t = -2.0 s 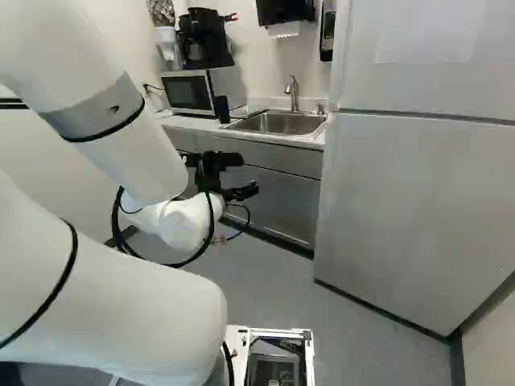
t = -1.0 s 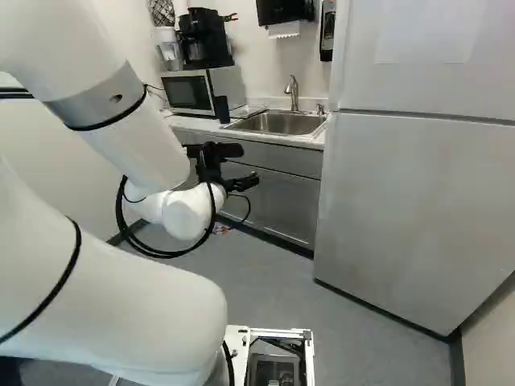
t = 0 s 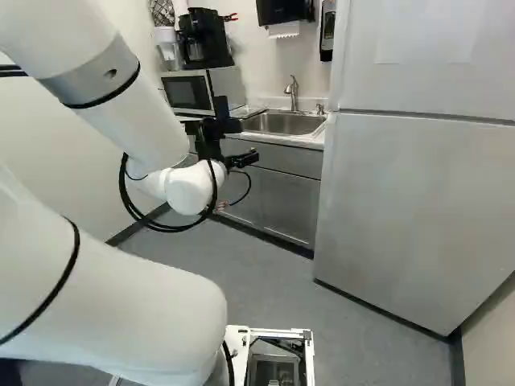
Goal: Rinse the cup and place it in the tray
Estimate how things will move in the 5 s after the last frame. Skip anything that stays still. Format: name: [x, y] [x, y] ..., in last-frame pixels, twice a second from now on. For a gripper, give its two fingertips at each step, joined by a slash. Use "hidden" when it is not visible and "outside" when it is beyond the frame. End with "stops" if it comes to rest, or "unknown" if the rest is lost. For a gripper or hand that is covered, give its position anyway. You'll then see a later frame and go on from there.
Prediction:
black robot gripper: [225, 153]/[257, 154] [224, 143]/[257, 145] [224, 133]/[257, 135] [224, 124]/[257, 125] [224, 113]/[257, 115] [224, 105]/[257, 106] [223, 97]/[257, 98] [223, 89]/[257, 91] [223, 82]/[257, 84] [222, 76]/[257, 77] [221, 68]/[257, 70]

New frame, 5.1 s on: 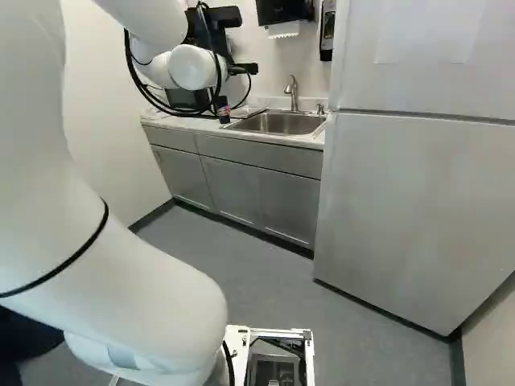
metal faucet handle: [294, 80] [294, 80] [294, 81] [293, 82] [291, 83] [291, 85] [291, 87] [289, 88] [281, 89] [274, 90] [274, 90]

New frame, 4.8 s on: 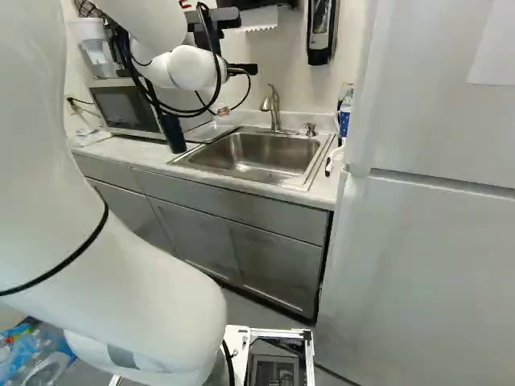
black robot gripper: [221, 68]/[257, 69] [222, 68]/[257, 69] [225, 68]/[259, 69] [230, 69]/[261, 71] [234, 71]/[263, 72] [238, 78]/[266, 80] [242, 84]/[269, 86] [245, 82]/[272, 85] [245, 79]/[272, 82] stops

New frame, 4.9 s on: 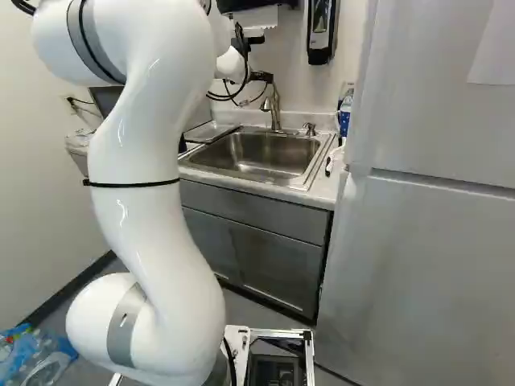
black robot gripper: [245, 76]/[272, 78] [246, 76]/[274, 78] [246, 76]/[276, 78] [245, 89]/[277, 90] [244, 104]/[279, 106] [242, 119]/[281, 122] [244, 117]/[282, 119] [245, 111]/[284, 112] [247, 102]/[284, 103] [247, 97]/[282, 96] [248, 89]/[277, 89]

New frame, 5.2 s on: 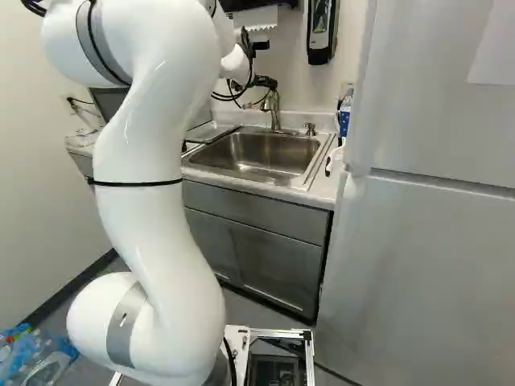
black robot gripper: [248, 85]/[275, 86] [248, 80]/[274, 80] [247, 78]/[274, 79] [249, 79]/[277, 81] [249, 90]/[281, 90] [248, 105]/[284, 106] [247, 121]/[284, 122] [243, 126]/[279, 126] [232, 126]/[269, 126] [221, 126]/[259, 126] [210, 126]/[248, 126]

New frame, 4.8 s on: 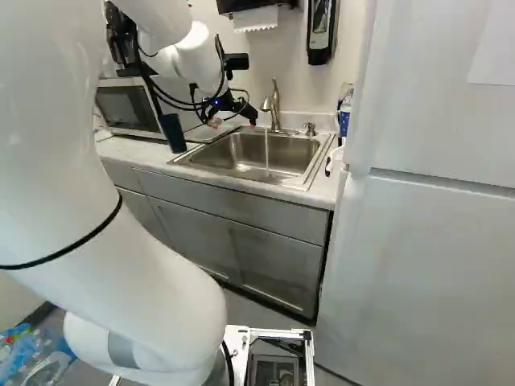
black robot gripper: [215, 126]/[253, 126] [202, 127]/[240, 126] [188, 127]/[227, 126] [175, 128]/[215, 126] [166, 130]/[205, 128] [162, 133]/[201, 130] [162, 134]/[200, 130] [161, 132]/[198, 129] stops

